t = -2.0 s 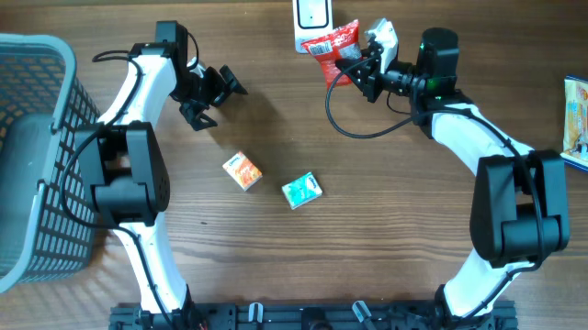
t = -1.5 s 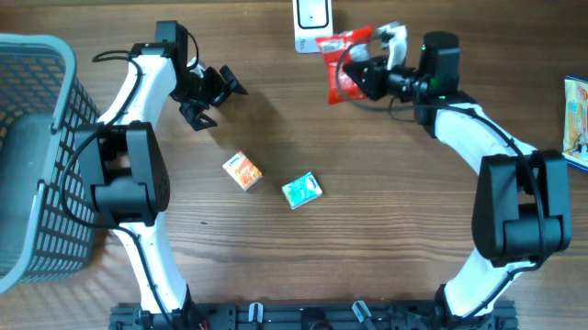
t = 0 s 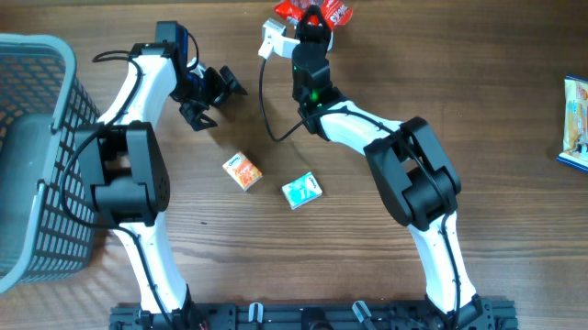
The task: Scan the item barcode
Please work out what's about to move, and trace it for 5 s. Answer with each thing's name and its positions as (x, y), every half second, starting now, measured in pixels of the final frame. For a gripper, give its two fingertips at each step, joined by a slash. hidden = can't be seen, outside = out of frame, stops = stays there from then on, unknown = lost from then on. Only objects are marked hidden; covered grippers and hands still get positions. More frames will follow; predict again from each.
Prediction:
red snack bag: (313, 12) (364, 6) hidden hidden (582, 129) stops
teal tissue pack: (301, 190) (301, 190) (301, 190) (301, 190) (301, 190) (301, 190) (301, 190) (315, 177) (336, 155) (336, 151) (328, 135)
robot's right gripper: (311, 11)/(312, 8) outside outside (579, 119)/outside (474, 103)/(512, 88) (342, 107)/(375, 108) (291, 200)/(302, 204) (321, 160)/(336, 165) (336, 163)/(354, 179) (336, 155)/(348, 168) (339, 143)/(339, 143)

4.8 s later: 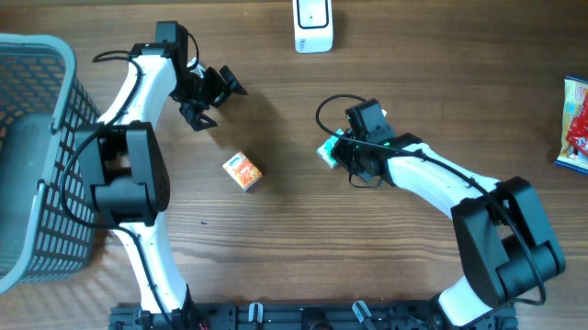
teal tissue pack: (334, 148) (319, 115) (334, 118) (363, 88) (369, 77) hidden hidden (351, 93) stops
robot's right gripper: (340, 155)/(341, 156) (329, 121)/(329, 121) (342, 124)/(342, 124) (379, 93)/(379, 93) (378, 92)/(378, 92) (342, 60)/(343, 61) (318, 4)/(318, 4) (399, 0)/(399, 0) (444, 50)/(472, 57) (344, 104)/(357, 118) (353, 93)/(362, 103)

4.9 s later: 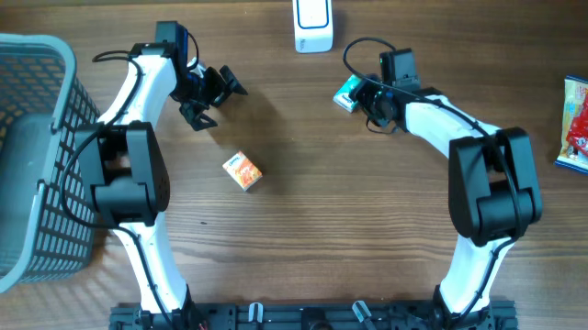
teal tissue pack: (351, 93) (364, 77) (370, 71) hidden hidden hidden (532, 90) (538, 103) (546, 120) stops
robot's right gripper: (351, 91)/(364, 105) (376, 74)/(377, 75) (376, 74)/(375, 74) (349, 18)/(350, 20) outside outside (546, 74)/(548, 73) (544, 114)/(556, 117) (458, 10)/(491, 27) (240, 155)/(263, 141) (242, 166)/(259, 157)

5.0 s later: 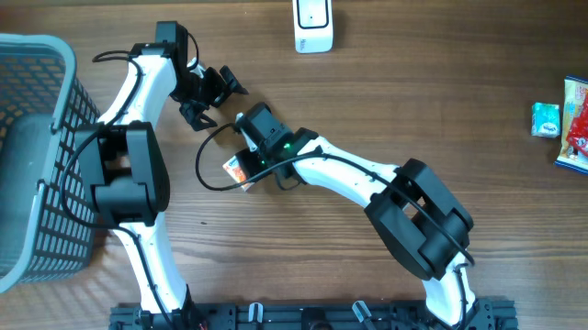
orange tissue pack: (243, 171) hidden hidden hidden (283, 159) (290, 176) (308, 154) (345, 107) (364, 77) (365, 72) (353, 57)
robot's right gripper: (242, 166)/(259, 157) (299, 130)/(327, 120) (304, 175)/(313, 158) (315, 161)/(315, 160) (275, 174)/(275, 174) (333, 150)/(353, 153) (295, 177)/(304, 176) (367, 101)/(367, 101) (374, 85)/(374, 85) (351, 84)/(351, 84) (356, 60)/(356, 60)

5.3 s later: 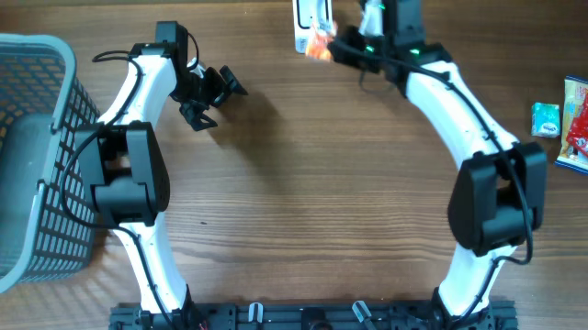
orange tissue pack: (321, 41) hidden hidden hidden (537, 114) stops
robot's right gripper: (328, 41)/(329, 41) (321, 1)/(321, 1) outside (536, 97)/(539, 97) (539, 44)/outside (447, 161)/(495, 173) (434, 172)/(475, 192) (390, 190)/(425, 180) (411, 173)/(451, 166) (424, 169)/(474, 166) (424, 169)/(474, 166)

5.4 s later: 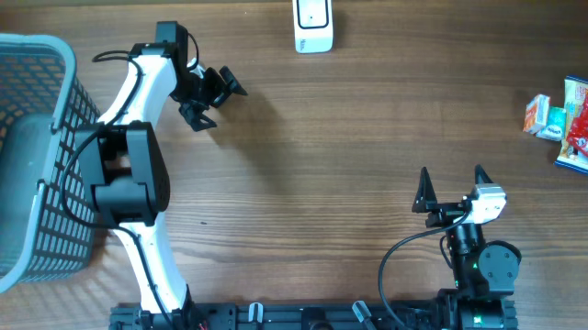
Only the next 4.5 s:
robot's left gripper: (218, 123)/(246, 95) (238, 147)/(276, 161) (158, 182)/(209, 190) (155, 175)/(202, 176) (142, 177)/(192, 174) stops

